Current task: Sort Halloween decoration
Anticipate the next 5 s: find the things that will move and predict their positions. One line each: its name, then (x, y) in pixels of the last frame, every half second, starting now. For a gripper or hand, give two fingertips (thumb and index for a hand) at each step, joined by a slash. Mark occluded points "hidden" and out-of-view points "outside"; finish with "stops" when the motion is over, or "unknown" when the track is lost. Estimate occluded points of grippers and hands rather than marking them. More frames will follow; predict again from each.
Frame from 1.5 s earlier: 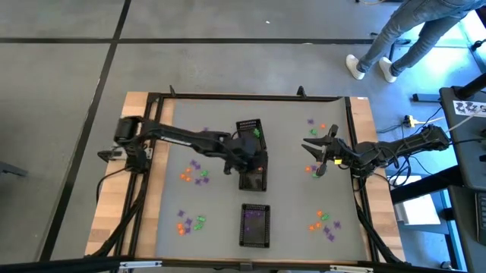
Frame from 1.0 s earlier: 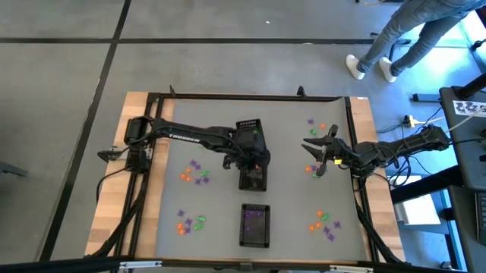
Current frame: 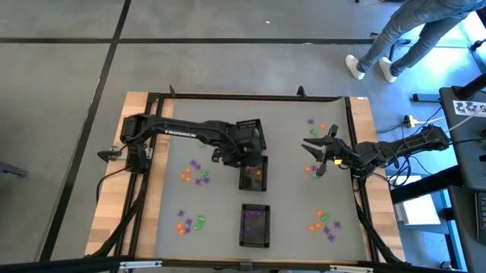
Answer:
robot's left gripper: (239, 167)/(245, 168) (206, 155)/(211, 158) (197, 151)/(202, 153) (203, 155)/(208, 157) stops
robot's right gripper: (302, 145)/(304, 140) (302, 145)/(304, 140) (302, 145)/(303, 141) (302, 148)/(303, 143) (302, 144)/(304, 139) (315, 161)/(317, 157) (325, 167)/(327, 163) (319, 175)/(323, 167) (315, 176)/(318, 171) (305, 170)/(306, 168) (301, 173)/(301, 172)

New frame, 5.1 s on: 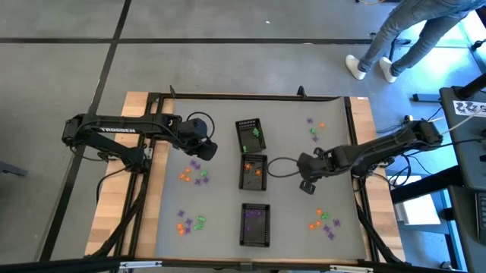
green plastic decoration: hidden hidden hidden hidden hidden hidden hidden (255, 137) (245, 141) stops
robot's right gripper: (303, 174)/(304, 173) (308, 179)/(310, 176) (309, 182)/(312, 176) (308, 182)/(312, 177) (309, 180)/(309, 180) (289, 169)/(289, 169) (263, 139)/(265, 136) (258, 138)/(261, 131) (294, 160)/(298, 153) (308, 171)/(313, 165) (307, 171)/(309, 169)

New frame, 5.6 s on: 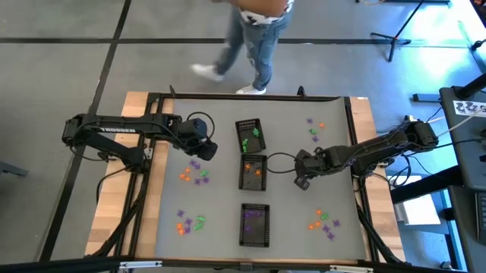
human hand on the right: outside (186, 79)/(191, 85) (135, 86)/(141, 91) outside outside outside outside outside outside outside outside
robot's right gripper: (302, 170)/(302, 170) (306, 174)/(310, 168) (306, 171)/(306, 171) (277, 177)/(277, 176) (259, 210)/(259, 210) (250, 224)/(249, 221) (263, 201)/(263, 192) (272, 184)/(273, 175) (297, 163)/(300, 156) (299, 166)/(304, 161) (300, 162)/(304, 158)

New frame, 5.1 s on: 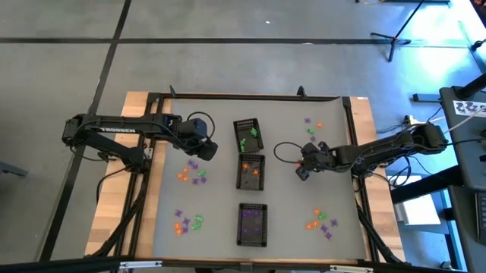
orange spider decoration: (300, 162) (299, 160) (298, 158) (297, 155) (276, 160) (256, 167) (245, 180) stops
robot's right gripper: (298, 161)/(302, 156) (299, 163)/(303, 159) (299, 162)/(302, 158) (296, 157)/(296, 157) (270, 159)/(270, 158) (261, 168)/(261, 165) (282, 162)/(286, 155) (307, 168)/(312, 162) (316, 163)/(322, 159) (314, 156)/(314, 156) (277, 155)/(277, 154)

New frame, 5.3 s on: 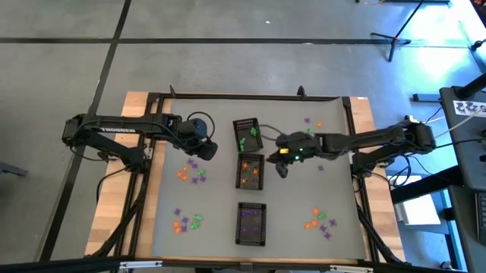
orange plastic decoration: (268, 160) (255, 171) (253, 181) stops
purple spider decoration: (320, 168) (320, 168) (320, 168) hidden hidden hidden hidden (251, 215) (248, 223) stops
robot's right gripper: (266, 161)/(266, 160) (257, 168)/(258, 163) (289, 162)/(293, 154) (312, 164)/(316, 160) (317, 169)/(322, 166) (319, 164)/(319, 164) (275, 184)/(275, 184) (259, 217)/(258, 216) (265, 200)/(264, 191) (297, 139)/(302, 135) (308, 136)/(313, 134)

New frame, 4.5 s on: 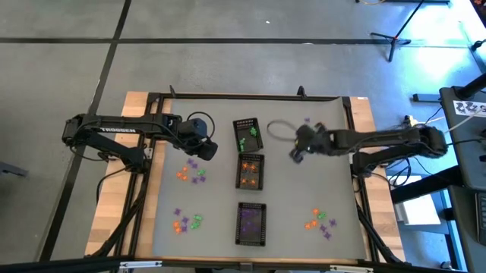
robot's right gripper: (295, 141)/(299, 137) (308, 137)/(313, 134) (309, 138)/(314, 136) (309, 134)/(309, 134) (313, 139)/(315, 137) (313, 143)/(319, 139) (314, 146)/(317, 144) (312, 143)/(313, 143) (277, 154)/(277, 154) (265, 184)/(265, 184) (253, 202)/(253, 202)

